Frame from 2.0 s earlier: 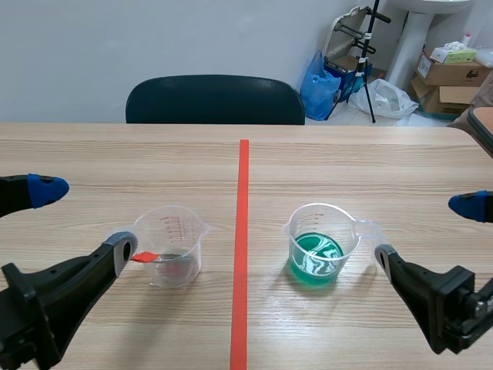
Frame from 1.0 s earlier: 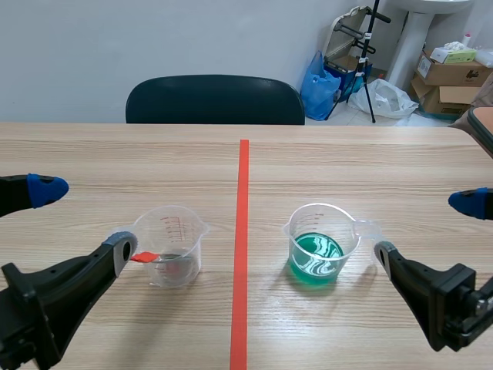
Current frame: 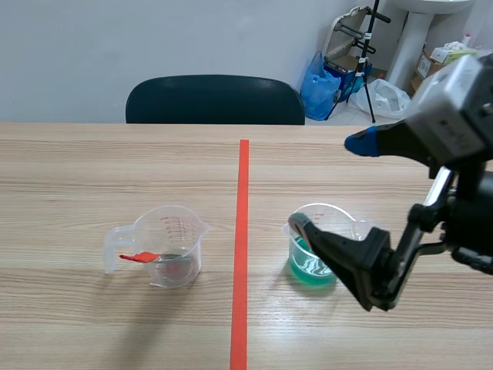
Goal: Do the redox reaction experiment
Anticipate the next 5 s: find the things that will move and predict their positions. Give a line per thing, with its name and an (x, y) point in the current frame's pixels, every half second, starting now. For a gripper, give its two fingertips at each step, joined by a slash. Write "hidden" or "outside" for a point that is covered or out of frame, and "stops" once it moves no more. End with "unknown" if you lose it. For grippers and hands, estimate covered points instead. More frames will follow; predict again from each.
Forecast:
metal plate with red tab: (164, 265) (164, 265) (164, 265) (164, 261) (163, 256) (163, 252) (168, 226) (159, 205) (152, 173) (134, 147) (129, 135)
robot's right gripper: (295, 219)/(345, 148) (213, 288)/(250, 196) (167, 285)/(203, 200) (138, 273)/(175, 189) (135, 260)/(173, 176) (147, 225)/(164, 190) (159, 184)/(160, 182) (150, 165)/(151, 163) (132, 110)/(134, 108) (117, 62)/(119, 60) (108, 51)/(110, 49)

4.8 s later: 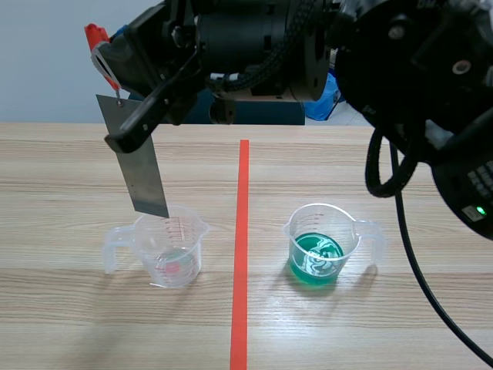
metal plate with red tab: (129, 135) (129, 135) (136, 141) (136, 143) (137, 144) (137, 144) (137, 144) (137, 144) (154, 143) (208, 131) (277, 130)
robot's right gripper: (108, 51)/(110, 49) (108, 51)/(110, 49) (113, 60)/(115, 58) (115, 62)/(117, 60) (115, 63)/(117, 61) (115, 63)/(117, 61) (115, 63)/(117, 61) (115, 63)/(117, 61) (128, 60)/(130, 59) (221, 56)/(222, 54) (295, 53)/(297, 51)

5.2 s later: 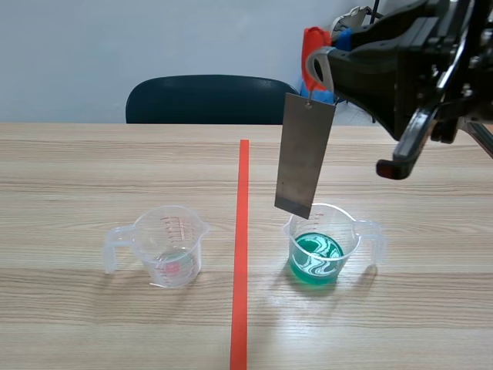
metal plate with red tab: (306, 134) (340, 146) (350, 148) stops
robot's right gripper: (327, 58)/(329, 56) (364, 72)/(366, 70) (375, 79)/(376, 78) stops

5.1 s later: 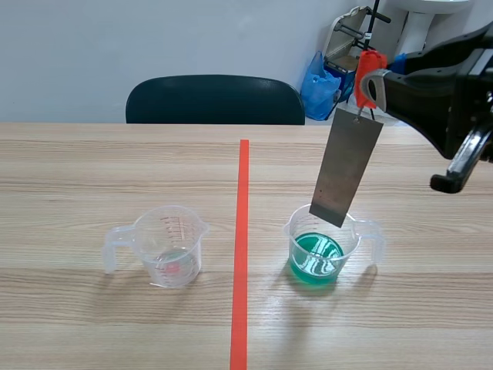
robot's left gripper: outside (11, 222)/(11, 222) (156, 177)/(156, 177) (254, 187)/(254, 187) (279, 167)/(279, 167) (282, 167)/(282, 167) (281, 167)/(281, 167) (113, 184)/(113, 184) outside outside outside

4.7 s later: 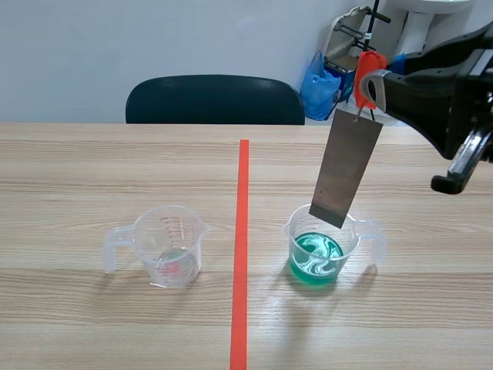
metal plate with red tab: (350, 149) (350, 149) (350, 149) (350, 149) (350, 149) (350, 149) (350, 149) (350, 149) (349, 151) (348, 154) (350, 171)
robot's right gripper: (374, 77)/(375, 75) (374, 77)/(375, 75) (374, 77)/(375, 75) (374, 77)/(375, 75) (374, 77)/(375, 75) (374, 77)/(375, 75) (374, 77)/(375, 75) (374, 77)/(375, 75) (374, 77)/(375, 75) (374, 77)/(375, 75) (372, 106)/(373, 104)

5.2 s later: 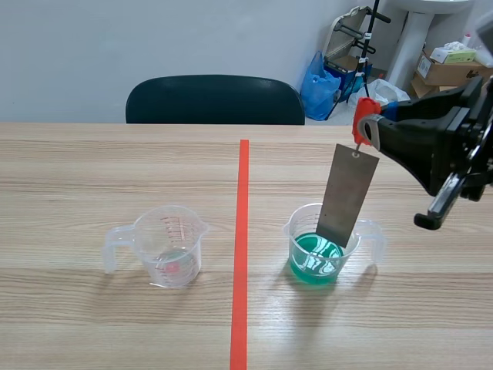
metal plate with red tab: (350, 180) (339, 207) (333, 212) (331, 214) stops
robot's right gripper: (369, 122)/(370, 121) (354, 164)/(355, 163) (344, 173)/(345, 172) stops

